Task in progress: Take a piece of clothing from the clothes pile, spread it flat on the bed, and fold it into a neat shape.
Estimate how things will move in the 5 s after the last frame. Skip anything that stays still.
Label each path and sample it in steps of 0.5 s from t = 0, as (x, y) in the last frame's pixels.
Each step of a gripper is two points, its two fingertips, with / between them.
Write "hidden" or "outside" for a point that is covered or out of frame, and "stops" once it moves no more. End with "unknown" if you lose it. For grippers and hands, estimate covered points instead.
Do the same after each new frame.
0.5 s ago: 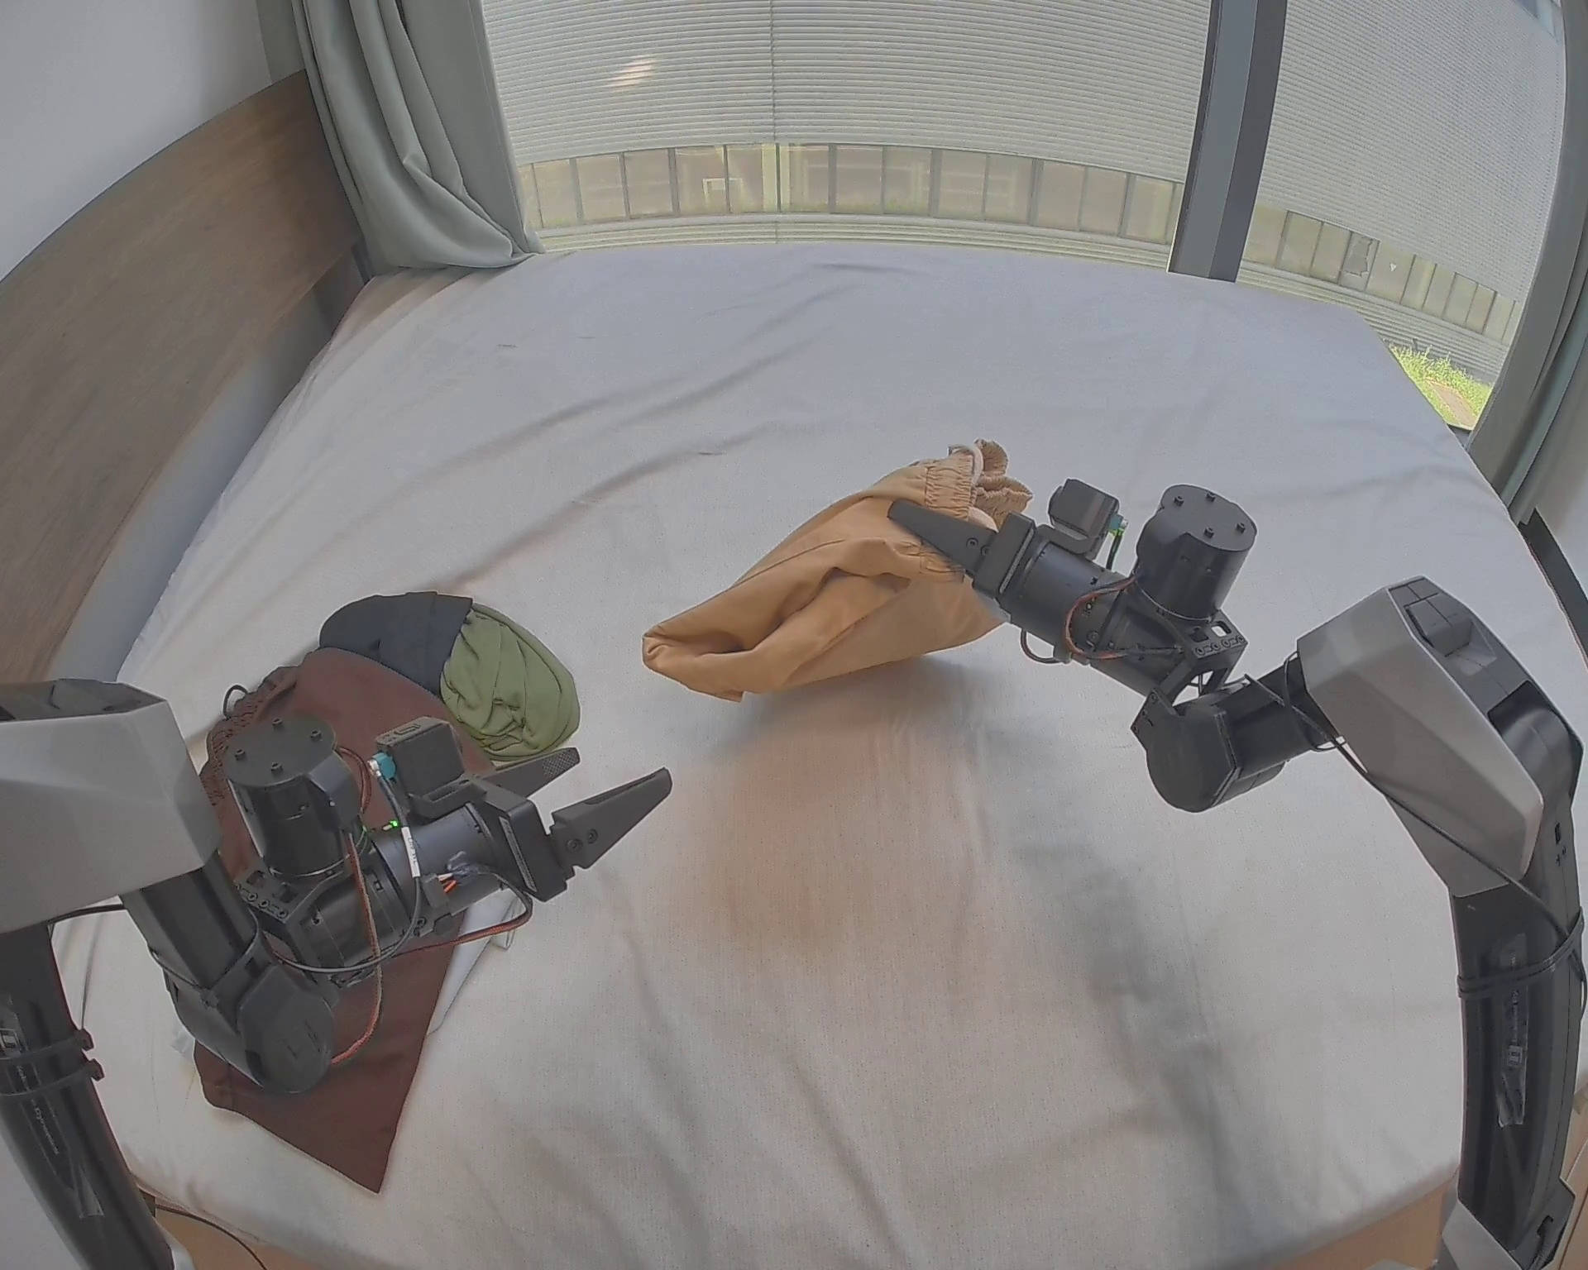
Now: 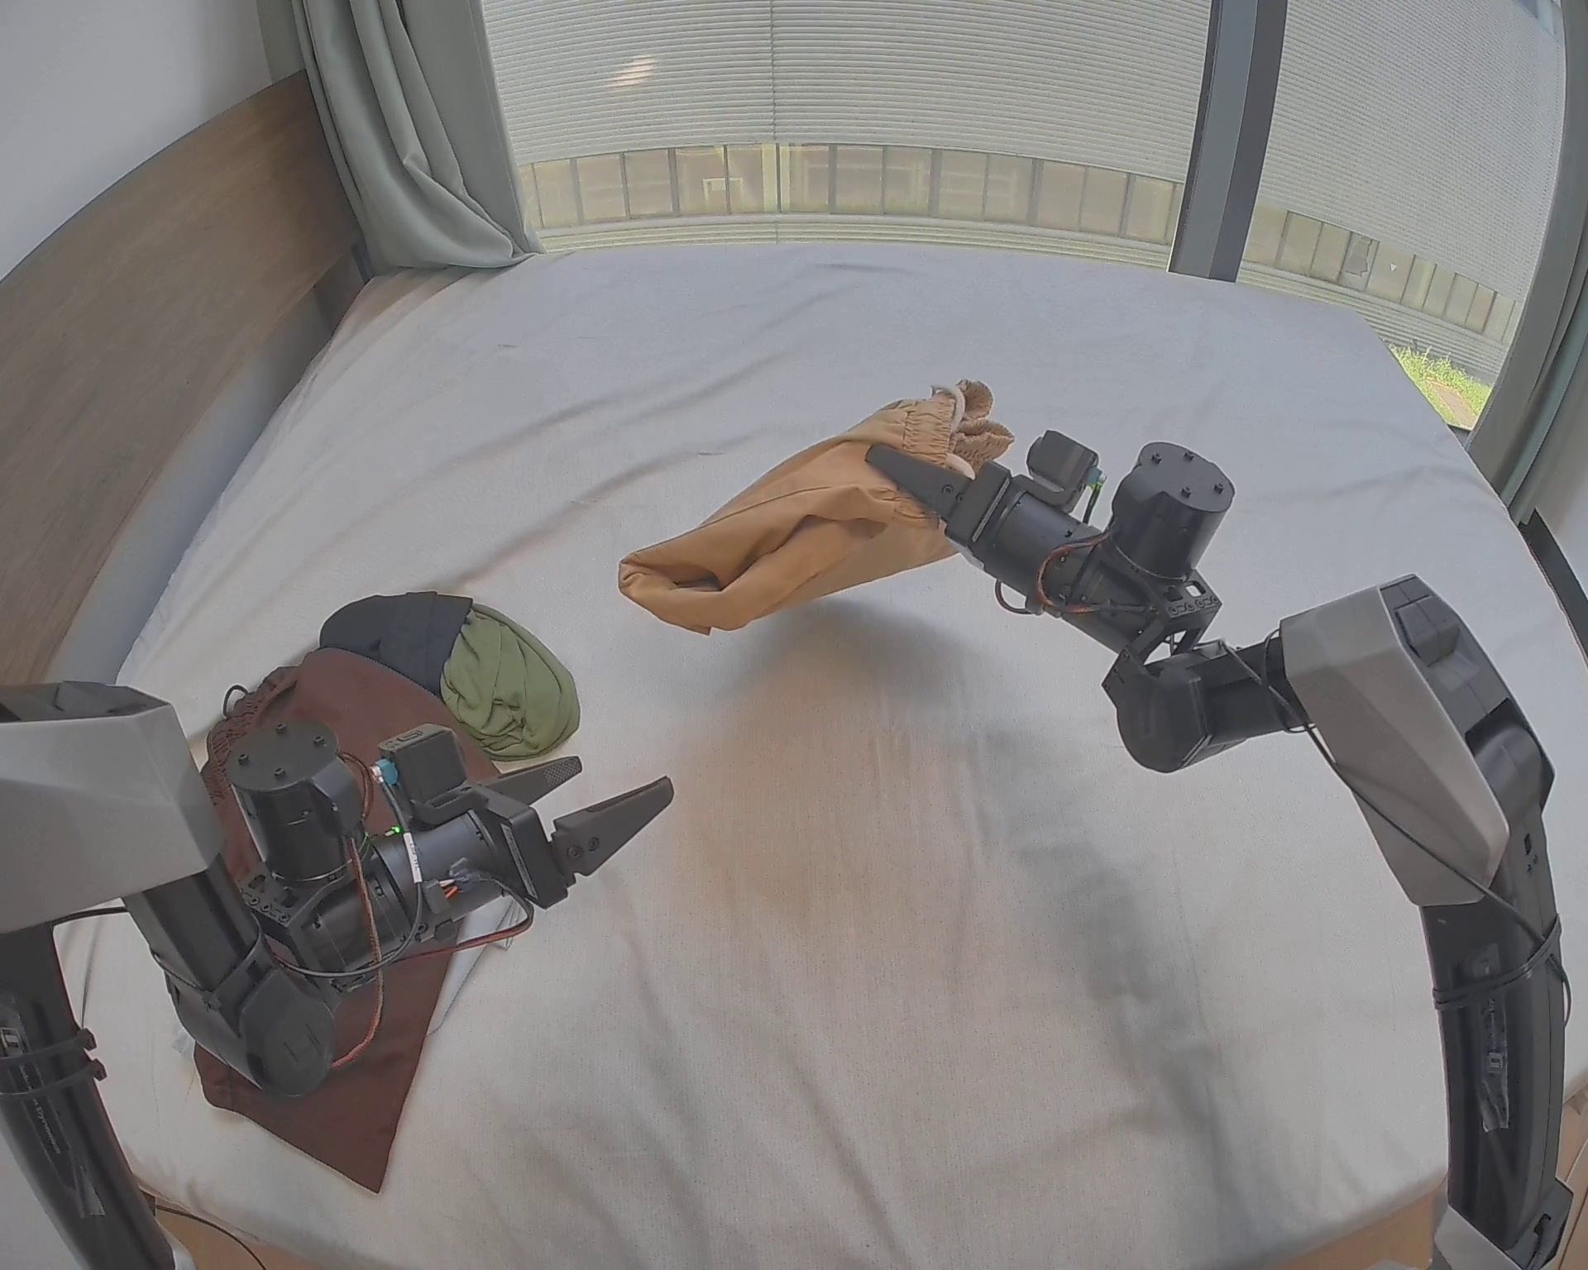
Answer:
tan drawstring shorts: (826, 523) (832, 590) (838, 657) (840, 701) (837, 711) stops
robot's left gripper: (580, 768)/(667, 792) (579, 769)/(666, 794) (578, 766)/(665, 791) (579, 765)/(666, 789) (567, 753)/(651, 778) (566, 749)/(649, 774) (566, 752)/(650, 777) (567, 754)/(651, 779) (581, 736)/(666, 763) (578, 755)/(672, 814) (489, 798)/(595, 914)
robot's right gripper: (874, 455)/(882, 463) (893, 627)/(902, 633) (921, 708)/(931, 712) (905, 739)/(938, 752) (965, 741)/(1011, 757) (976, 699)/(1025, 709) (919, 713)/(970, 717) (905, 752)/(958, 754) (922, 660)/(974, 668) (1005, 685)/(1079, 659) (1185, 764)/(1273, 700)

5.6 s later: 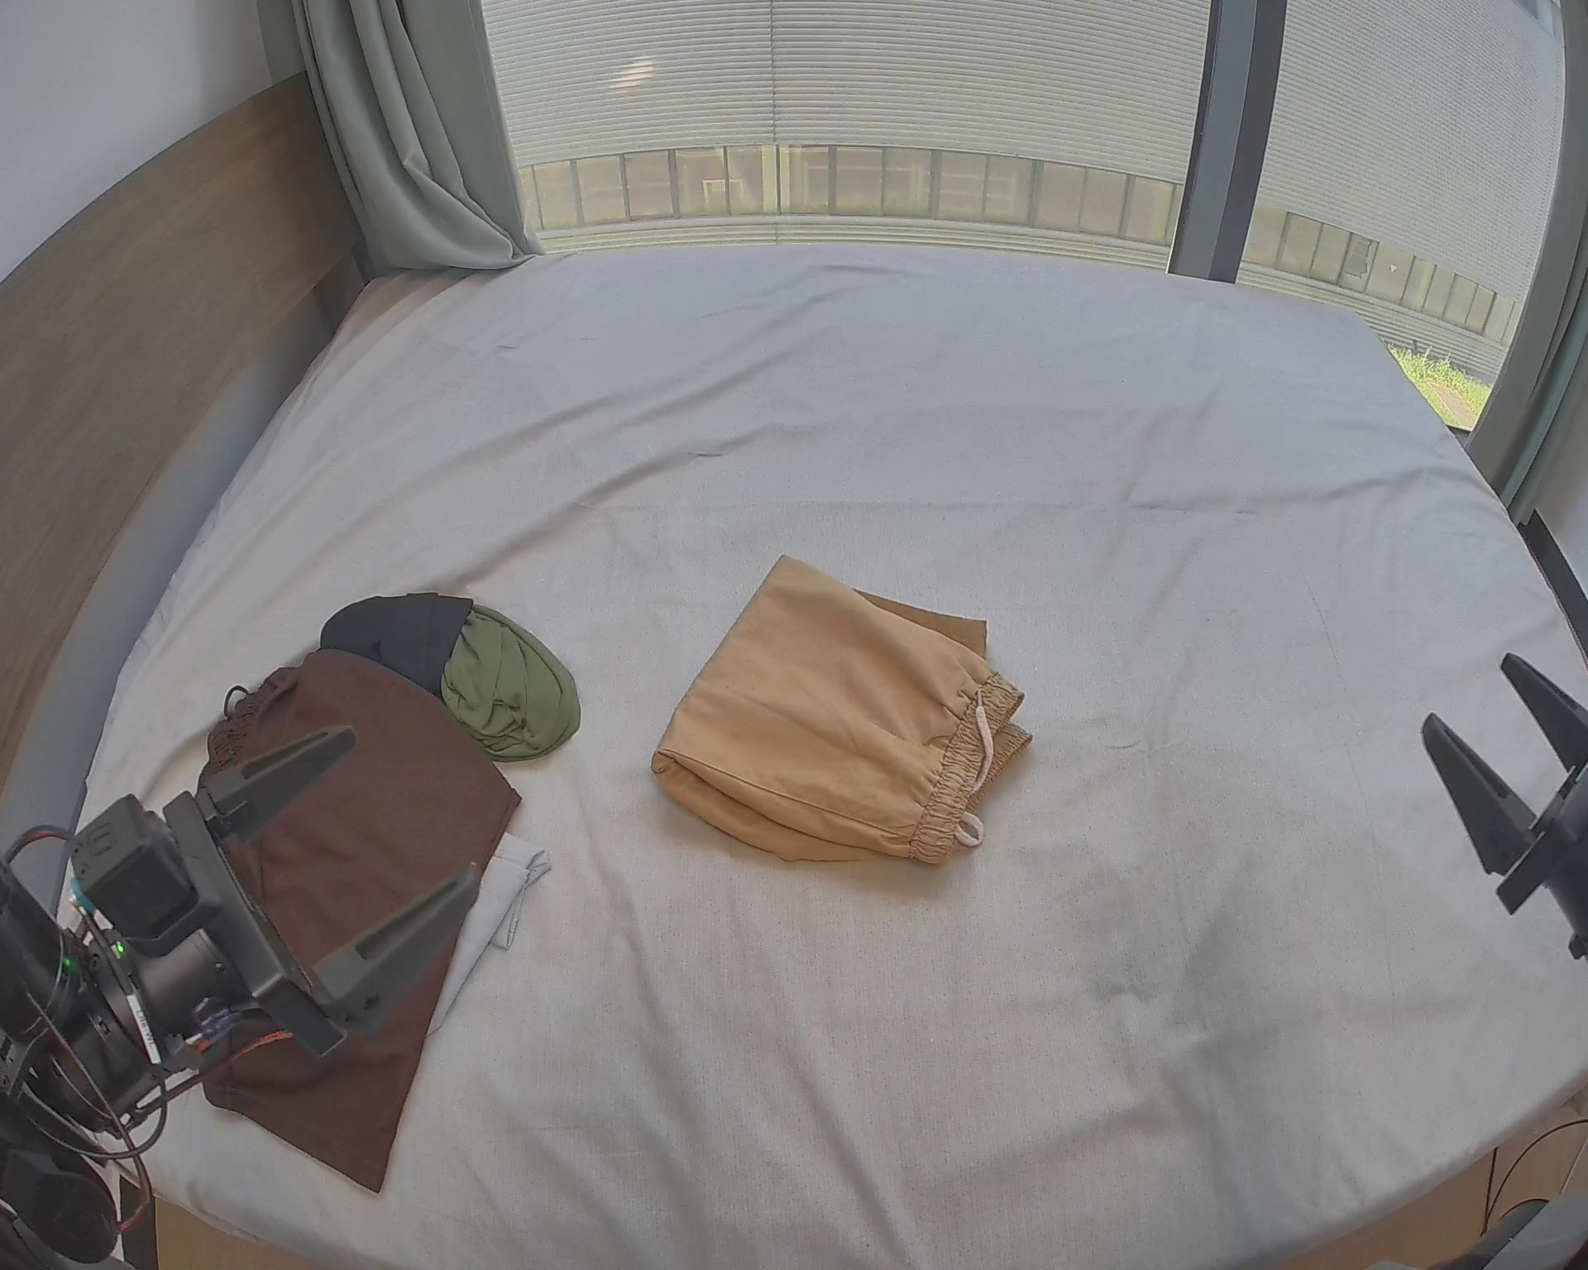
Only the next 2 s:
robot's left gripper: (349, 741)/(466, 875) (248, 788)/(363, 934) (157, 944)/(271, 1113) (129, 1065)/(244, 1166) (73, 1057)/(183, 1116)
robot's right gripper: (1436, 718)/(1511, 658) (1531, 827)/outside (1494, 1046)/(1576, 933) (1495, 1061)/(1579, 1002) (1492, 1067)/(1576, 1006)

